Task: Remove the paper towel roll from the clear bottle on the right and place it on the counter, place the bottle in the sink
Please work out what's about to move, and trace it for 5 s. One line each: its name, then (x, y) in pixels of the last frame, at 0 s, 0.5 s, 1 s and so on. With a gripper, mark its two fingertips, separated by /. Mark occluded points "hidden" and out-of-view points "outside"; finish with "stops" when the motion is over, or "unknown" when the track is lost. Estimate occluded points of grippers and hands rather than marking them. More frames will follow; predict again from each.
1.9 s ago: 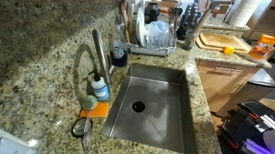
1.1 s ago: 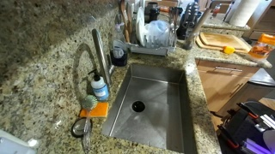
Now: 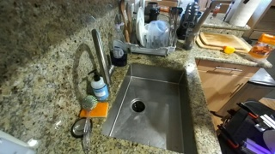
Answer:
cardboard paper towel roll: (198, 29) (198, 29) (198, 29) (198, 29) (198, 29) (198, 29) (198, 29) (198, 29) (198, 28) (199, 26) (211, 12)
gripper: (243, 3)/outside (244, 7)/(231, 0) (233, 16)/(222, 10) (229, 16)/(219, 9) (217, 12)/(209, 4) (216, 13)/(208, 4) (210, 15)/(204, 5) (211, 17)/(204, 8) (207, 19)/(203, 14) (206, 15)/(206, 14) outside

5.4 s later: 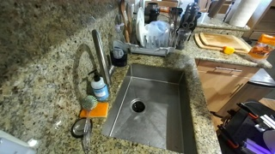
cardboard paper towel roll: (220, 1) hidden (239, 24) (231, 28) (219, 37) (206, 42) (196, 44) stops
gripper: outside outside (257, 5)/(257, 5) (238, 15)/(237, 13) (238, 16)/(235, 11) (228, 11)/(224, 1) (217, 16)/(214, 5) (214, 21)/(211, 10) (208, 30)/(203, 21) (207, 36)/(198, 29) (200, 41)/(192, 34)

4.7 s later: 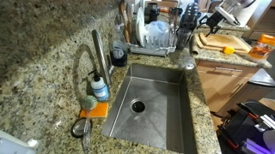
clear bottle with grey base: (183, 39) (183, 39) (183, 39) (183, 39) (183, 39) (184, 38) (186, 37) (188, 36) (193, 42) (201, 57) (206, 74)
gripper: (205, 36)/(197, 29) (198, 43)/(190, 36) (198, 37)/(190, 30) (198, 36)/(190, 30) (194, 37)/(186, 31) (194, 39)/(189, 35) (193, 38)/(192, 37) (193, 39)/(192, 38) (206, 35)/(204, 34) (218, 50)/(215, 49) (215, 70)/(212, 70)

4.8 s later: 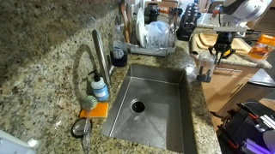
clear bottle with grey base: (206, 67) (204, 84) (196, 79) (181, 86) (170, 95) (170, 104) (171, 110) (170, 111) (167, 107) (163, 97) (161, 95)
gripper: (217, 65)/(214, 64) (213, 80)/(210, 79) (205, 74)/(203, 74) (192, 67)/(190, 67) (173, 94)/(171, 94) (172, 94)/(171, 94) (173, 101)/(173, 103) (168, 101)/(168, 103) (166, 99)/(167, 100) (159, 88)/(160, 90) (153, 83)/(155, 85)

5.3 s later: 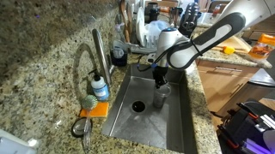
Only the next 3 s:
clear bottle with grey base: (161, 96) (162, 97) (163, 99) (166, 107) (168, 122) (164, 126) (166, 126)
gripper: (156, 87)/(157, 88) (157, 87)/(158, 89) (157, 88)/(161, 93) (169, 90)/(178, 95) (180, 83)/(186, 89) (187, 73)/(189, 84) (209, 55)/(209, 69)

